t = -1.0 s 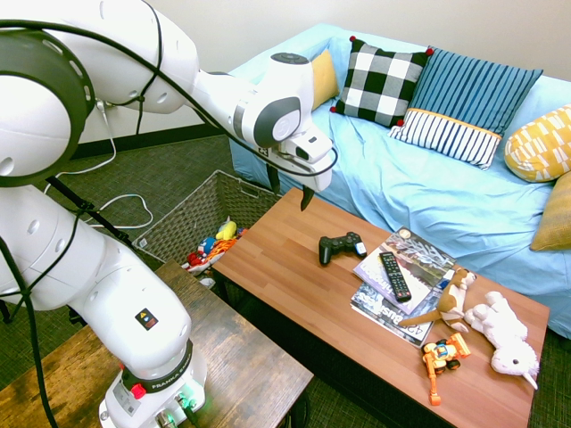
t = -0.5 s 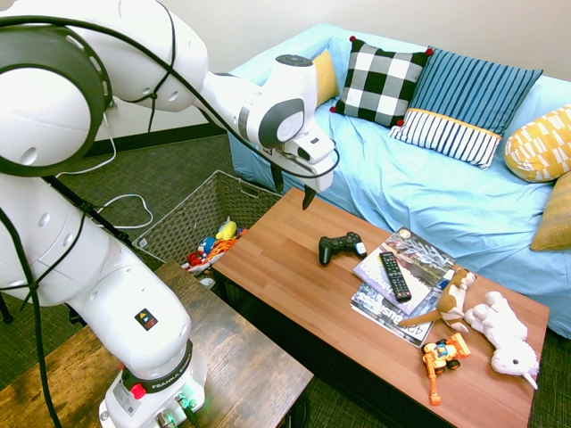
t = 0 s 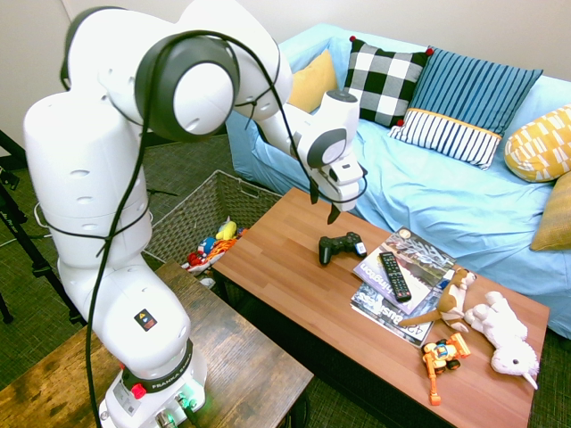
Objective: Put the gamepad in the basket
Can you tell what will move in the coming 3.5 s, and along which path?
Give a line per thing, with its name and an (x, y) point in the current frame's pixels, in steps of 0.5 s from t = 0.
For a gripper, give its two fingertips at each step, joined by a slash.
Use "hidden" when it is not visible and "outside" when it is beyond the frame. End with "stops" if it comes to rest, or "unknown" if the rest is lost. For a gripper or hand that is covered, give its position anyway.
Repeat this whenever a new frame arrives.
black gamepad: (342, 247) (342, 247) (342, 247) (342, 247) (342, 247) (324, 228) (303, 206) (263, 189)
robot gripper: (314, 203)/(329, 224) (325, 217)/(339, 237) (336, 230)/(350, 250) (336, 238)/(348, 255) (337, 240)/(346, 255) (318, 222)/(327, 235) (296, 201)/(305, 213) (256, 187)/(267, 196)

